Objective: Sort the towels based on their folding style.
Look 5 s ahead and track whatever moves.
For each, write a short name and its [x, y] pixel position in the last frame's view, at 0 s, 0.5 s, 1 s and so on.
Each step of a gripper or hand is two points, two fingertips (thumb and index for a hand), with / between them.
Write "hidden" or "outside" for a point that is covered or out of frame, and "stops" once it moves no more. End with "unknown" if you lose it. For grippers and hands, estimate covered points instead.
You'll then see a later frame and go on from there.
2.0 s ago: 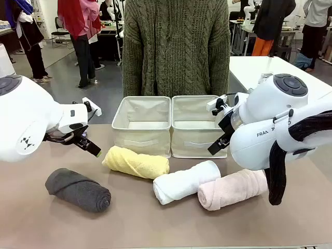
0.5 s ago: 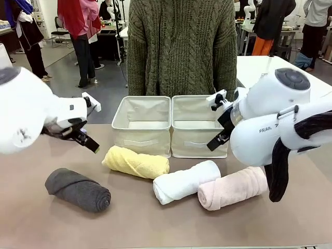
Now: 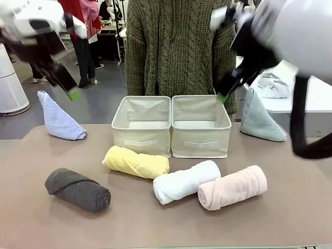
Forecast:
pink rolled towel: [232, 188] [232, 188] [232, 188] [232, 188] [232, 188] [232, 188] [232, 188] [232, 188] [233, 189] [234, 184] [238, 142]
hand on the right: outside outside outside outside outside outside outside [223, 88]/[236, 106] [228, 159]/[236, 180] [232, 170]/[242, 192] [237, 128]/[248, 150]
robot's left gripper: [76, 98]/[59, 85] [72, 88]/[54, 76] [50, 71]/[49, 65] outside/[14, 58] outside outside outside outside outside [45, 67]/[40, 46] [38, 88]/[41, 67]
robot's right gripper: [247, 82]/[222, 97] [256, 68]/[228, 83] [276, 39]/[259, 48] [325, 33]/outside outside outside outside stops

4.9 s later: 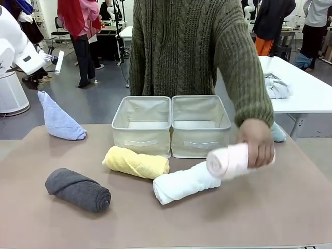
pink rolled towel: [240, 160] [228, 88] [209, 82] [199, 90] [197, 101] [197, 114] [197, 119] stops
blue triangle-folded towel: [60, 121] [60, 121] [60, 121] [60, 121] [60, 121] [60, 121] [60, 121] [61, 120] [57, 115] [51, 109] [42, 103]
hand on the right: [239, 146]/[251, 167] [229, 74]/[233, 97] [210, 73]/[207, 89] [201, 82]/[196, 96] [198, 94]/[195, 106] [197, 106]/[195, 119] [197, 113]/[193, 126] [198, 112]/[194, 125] outside outside outside
robot's left gripper: [42, 86]/[44, 66] [45, 87]/[48, 67] [37, 83]/[47, 66] [40, 87]/[54, 75] [44, 97]/[57, 85] [36, 96]/[49, 85] [40, 103]/[50, 95] [43, 101]/[50, 94] [45, 98]/[47, 96] [44, 96]/[45, 95] [18, 73]/[20, 72]

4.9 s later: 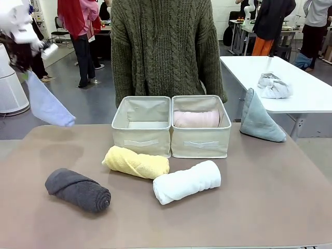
white rolled towel: [187, 182] [187, 182] [187, 182] [187, 182] [187, 182] [187, 179] [197, 136] [192, 83] [198, 96] [199, 107] [198, 117]
blue triangle-folded towel: [46, 104] [27, 102] [19, 99] [21, 97] [8, 106] hidden hidden hidden [16, 100] [34, 97] [66, 93]
hand on the left: outside outside [159, 82]/[161, 92] [186, 123]/[191, 137] [192, 170]/[198, 187] [192, 168]/[197, 185] [200, 123]/[205, 140] [194, 72]/[198, 87] [197, 86]/[201, 98] [200, 98]/[203, 110] [203, 109]/[205, 122]
hand on the right: outside outside [230, 119]/[233, 122] [230, 117]/[233, 121] [229, 114]/[230, 119] [228, 114]/[230, 119] [230, 117]/[232, 121] [232, 119]/[234, 122] [231, 118]/[234, 122] [227, 112]/[230, 117] [221, 101]/[224, 108]
robot's left gripper: [27, 81]/[29, 79] outside outside outside outside outside outside outside outside [5, 56]/[5, 55] [8, 56]/[7, 56]

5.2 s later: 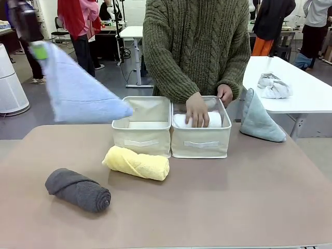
blue triangle-folded towel: [78, 92] [107, 96] [136, 100] [139, 114] [137, 121] [131, 124] [129, 127] stops
hand on the left: [204, 113]/[206, 127] [205, 112]/[207, 126] [205, 112]/[208, 125] [171, 72]/[172, 80] outside outside outside outside outside outside outside
hand on the right: [219, 96]/[222, 104] [221, 98]/[223, 105] [223, 99]/[225, 106] [229, 119]/[231, 122] outside outside outside [220, 85]/[218, 89] [209, 55]/[211, 63] [153, 108]/[146, 122] [146, 132]/[140, 147]
robot's left gripper: [39, 59]/[37, 59] [99, 60]/[97, 60] [115, 77]/[114, 76] [119, 96]/[117, 94] [112, 111]/[111, 109] [111, 108]/[110, 106] [116, 116]/[115, 114] [117, 121]/[113, 113] [117, 117]/[111, 106] [34, 81]/[36, 70] outside

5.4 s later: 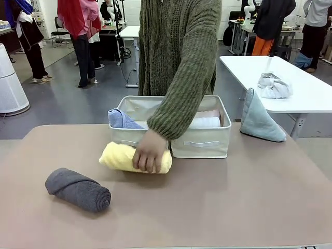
yellow rolled towel: [136, 159] [180, 82] [209, 102] [203, 118] [199, 130] [198, 133] stops
hand on the left: outside outside [153, 95]/[148, 101] [170, 95]/[172, 98] [181, 96]/[186, 97] [170, 97]/[174, 98] [144, 97]/[142, 101] outside outside [115, 103]/[110, 105] [90, 107]/[77, 112]
hand on the right: [141, 151]/[135, 168] [187, 76]/[182, 92] [210, 95]/[210, 109] [201, 109]/[202, 123] [194, 121]/[197, 133] [195, 116]/[197, 124] [206, 89]/[205, 97] outside outside outside outside
robot's right gripper: outside outside outside outside outside outside [311, 63]/[301, 69] [295, 71]/[286, 81] [297, 65]/[288, 75] [275, 78]/[273, 89] [269, 81]/[269, 91]

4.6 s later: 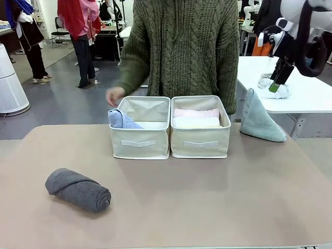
dark gray rolled towel: [78, 190] [78, 190] [78, 190] [83, 158] [87, 127] [92, 95] [153, 88] [192, 90] [197, 107] [202, 123] [201, 131]
gray-green triangle-folded towel: [259, 121] [259, 121] [259, 121] [259, 121] [259, 121] [259, 121] [259, 121] [259, 121] [261, 118] [263, 116] [317, 117]
hand on the left: [115, 103]/[110, 105] [84, 107]/[68, 114] [84, 168]/[62, 186] [86, 139]/[67, 159] [89, 110]/[72, 132] [92, 80]/[78, 104] [149, 79]/[148, 97] [185, 85]/[192, 99] [192, 100]/[196, 114] [199, 116]/[200, 130] [204, 122]/[204, 134]
hand on the right: outside outside outside outside outside outside outside [197, 83]/[197, 96] [196, 96]/[199, 108] [195, 108]/[201, 120] [198, 115]/[208, 126]
robot's right gripper: [274, 80]/[272, 91] [270, 81]/[269, 91] [264, 82]/[266, 92] [258, 88]/[259, 96] [251, 88]/[252, 96] [252, 99]/[253, 103] [254, 99]/[254, 101] [254, 100]/[254, 100] [253, 92]/[253, 93] [255, 78]/[256, 79] outside

